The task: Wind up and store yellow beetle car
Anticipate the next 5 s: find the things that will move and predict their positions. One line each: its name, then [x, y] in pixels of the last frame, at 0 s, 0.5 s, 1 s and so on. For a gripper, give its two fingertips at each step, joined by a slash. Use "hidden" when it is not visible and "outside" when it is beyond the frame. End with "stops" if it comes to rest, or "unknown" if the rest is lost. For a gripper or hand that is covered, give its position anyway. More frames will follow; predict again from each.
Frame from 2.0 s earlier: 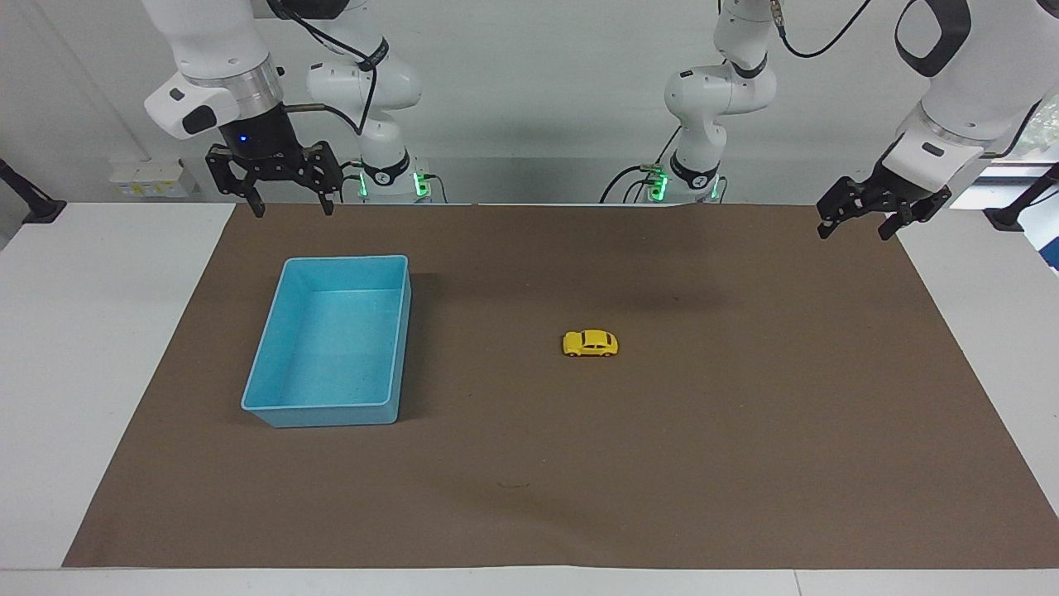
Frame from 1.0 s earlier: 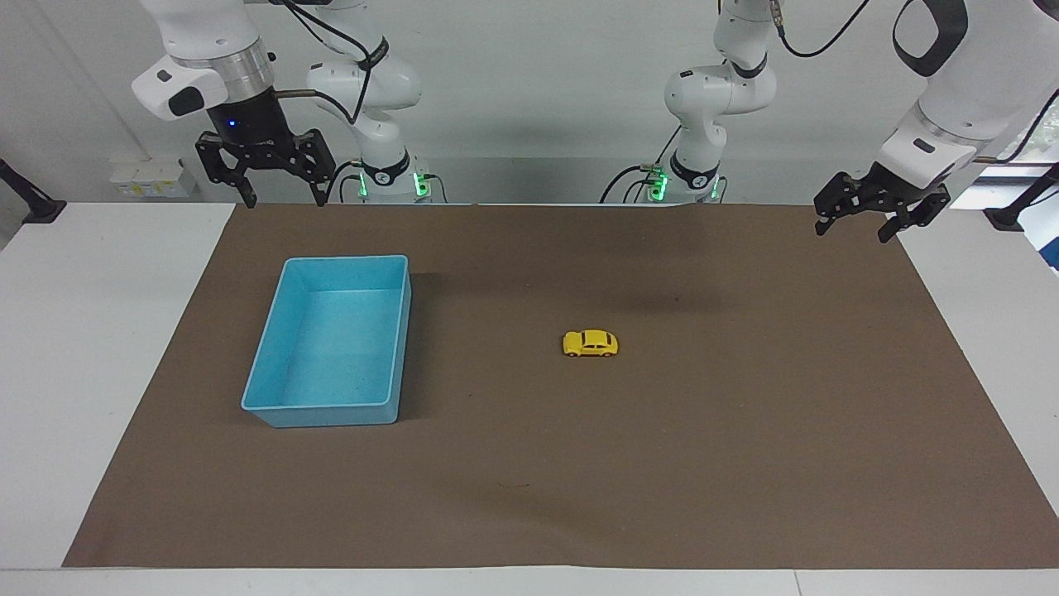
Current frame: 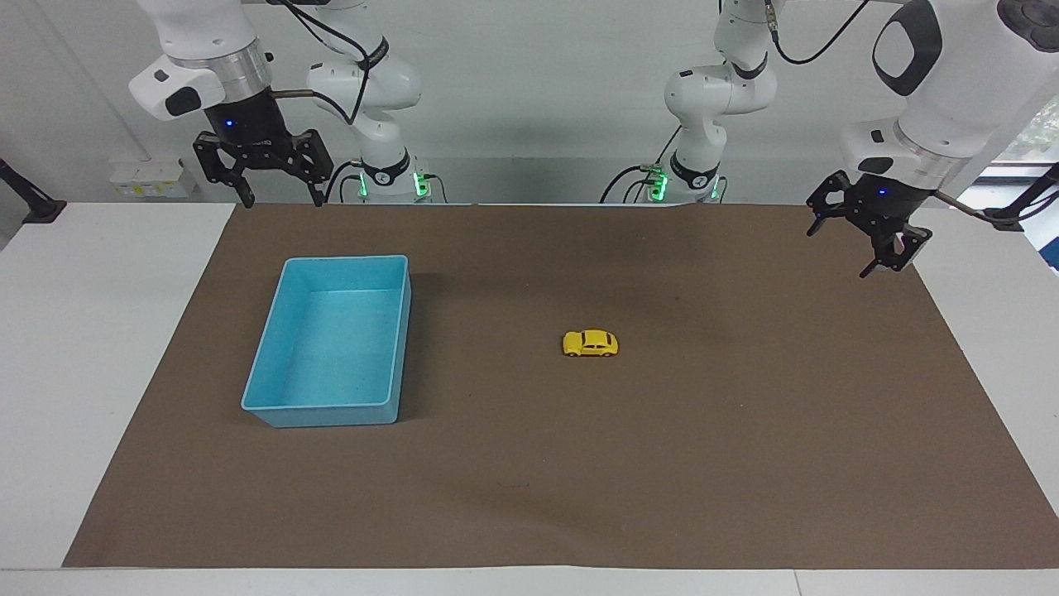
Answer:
yellow beetle toy car: [589, 343] [589, 343] [589, 343] [589, 343] [589, 343] [589, 343] [589, 343] [590, 343] [593, 343] [600, 343] [615, 344]
robot's left gripper: [816, 234]/[864, 273] [785, 264]/[810, 310] [715, 291]/[727, 337] [648, 310]/[659, 351] [611, 312]/[622, 350] [587, 319]/[596, 356] [585, 319]/[595, 355] [589, 329]/[594, 347] [590, 329]/[595, 347] [598, 330]/[602, 348] [613, 332]/[618, 350]

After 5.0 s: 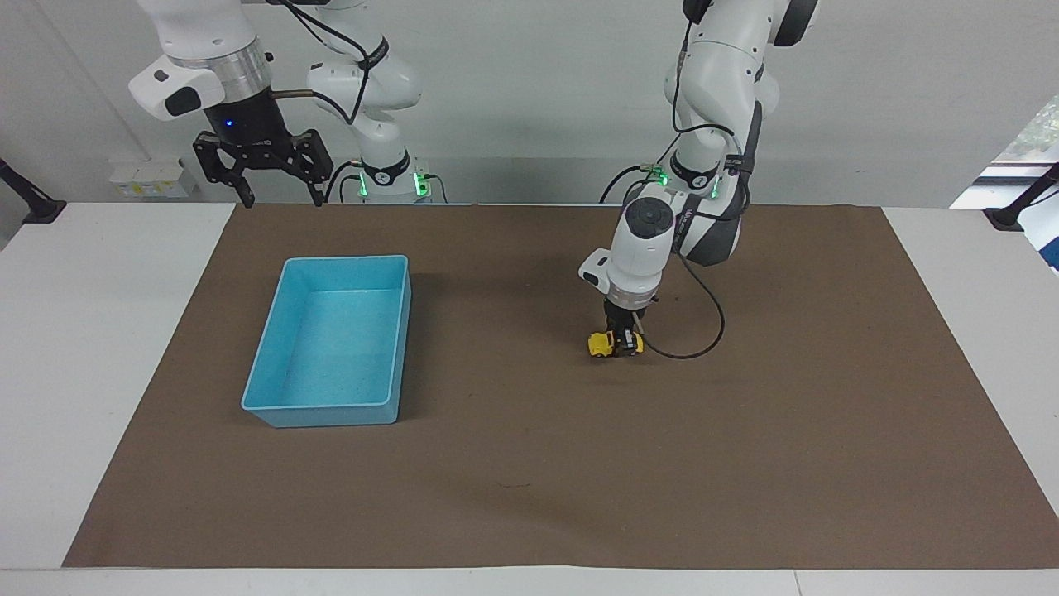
yellow beetle toy car: [616, 344] [627, 344] [641, 344] [655, 344] [676, 344] [687, 344] [646, 339] [537, 334] [446, 331] [435, 331] [435, 331]
robot's left gripper: [614, 332]/[619, 350] [626, 332]/[632, 350] [640, 333]/[646, 350] [654, 332]/[660, 350] [675, 332]/[680, 350] [687, 332]/[692, 350] [681, 294]/[688, 333] [692, 291]/[711, 332] [735, 300]/[782, 330] [813, 283]/[872, 293] [827, 249]/[888, 249]
robot's right gripper: [252, 202]/[317, 202] [252, 202]/[317, 202] [252, 202]/[316, 202] [251, 201]/[316, 201] [251, 201]/[316, 200] [251, 201]/[316, 200] [251, 201]/[316, 200] [251, 201]/[316, 200] [251, 200]/[317, 200] [249, 197]/[315, 197] [263, 188]/[326, 183]

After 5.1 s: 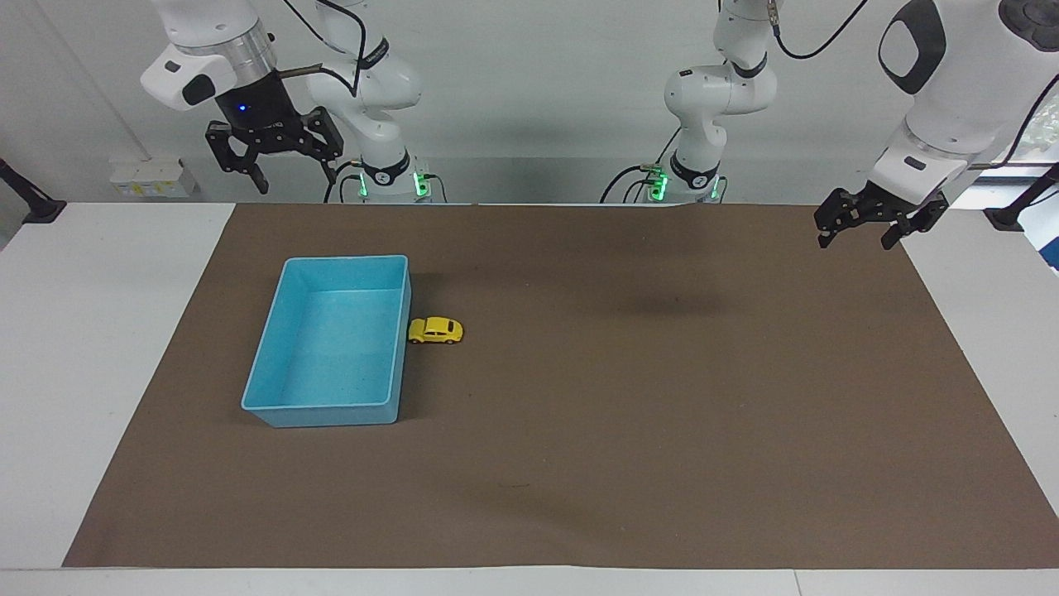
robot's right gripper: [267, 188]/[331, 179] [287, 193]/[342, 163] [330, 217]/[363, 177] [375, 264]/[394, 222] [397, 308]/[410, 266] [421, 320]/[430, 280] [428, 332]/[435, 294] [438, 337]/[443, 301] stops

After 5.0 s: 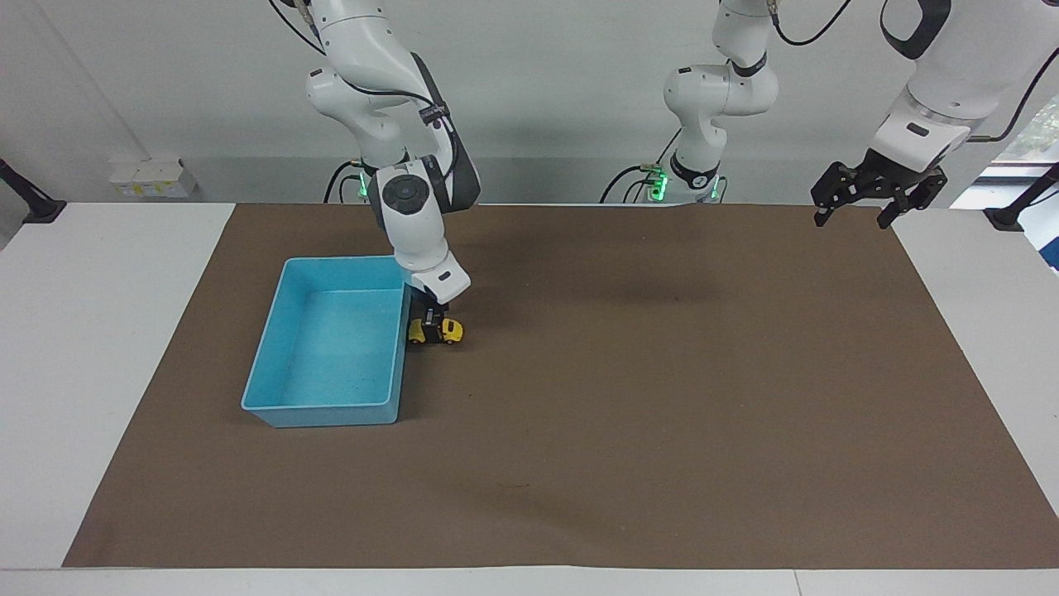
yellow beetle toy car: [435, 331] [435, 330] [452, 334] [459, 315] [412, 301] [357, 309] [341, 320] [343, 335] stops
robot's right gripper: [438, 339]/[442, 309] [439, 335]/[441, 319] [456, 341]/[459, 324] [466, 325]/[469, 306] [425, 303]/[430, 283] [357, 318]/[360, 299] [339, 324]/[342, 306] [346, 339]/[348, 321] [355, 346]/[359, 308] [356, 318]/[365, 275] [318, 285]/[344, 244]

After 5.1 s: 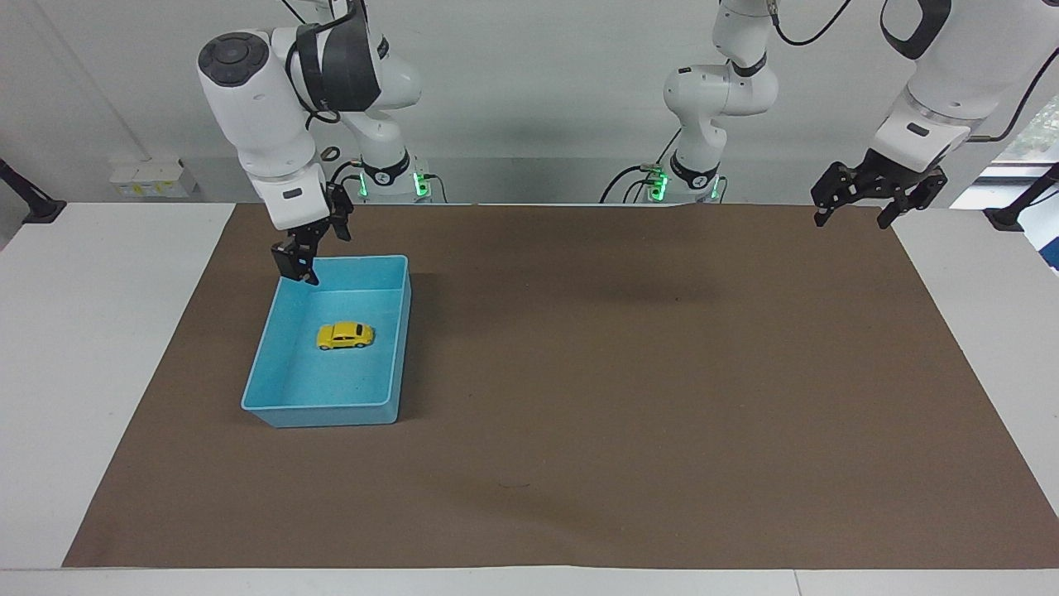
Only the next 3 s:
robot's right gripper: [312, 280]/[342, 239] [298, 251]/[350, 223] [264, 232]/[326, 220] [262, 213]/[322, 213] [257, 209]/[316, 212] stops

